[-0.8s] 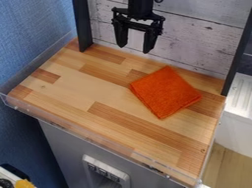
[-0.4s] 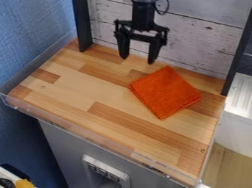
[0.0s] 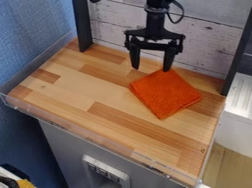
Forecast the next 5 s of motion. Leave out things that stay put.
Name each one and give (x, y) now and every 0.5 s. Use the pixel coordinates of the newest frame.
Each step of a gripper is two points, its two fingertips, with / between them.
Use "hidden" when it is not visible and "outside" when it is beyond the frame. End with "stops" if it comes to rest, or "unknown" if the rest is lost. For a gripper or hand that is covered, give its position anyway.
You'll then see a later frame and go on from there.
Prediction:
orange folded cloth: (165, 92) (165, 92) (165, 92) (165, 92) (165, 92) (165, 92) (165, 97) (166, 102) stops
black robot gripper: (136, 69)/(166, 71) (142, 79)/(172, 77) (152, 83)/(176, 81) (164, 90)/(172, 89) (167, 100)/(172, 100) (167, 109)/(172, 108) (162, 117)/(167, 117) (154, 117)/(163, 118) (135, 103)/(155, 108) (109, 78)/(135, 85) (91, 60)/(115, 68)

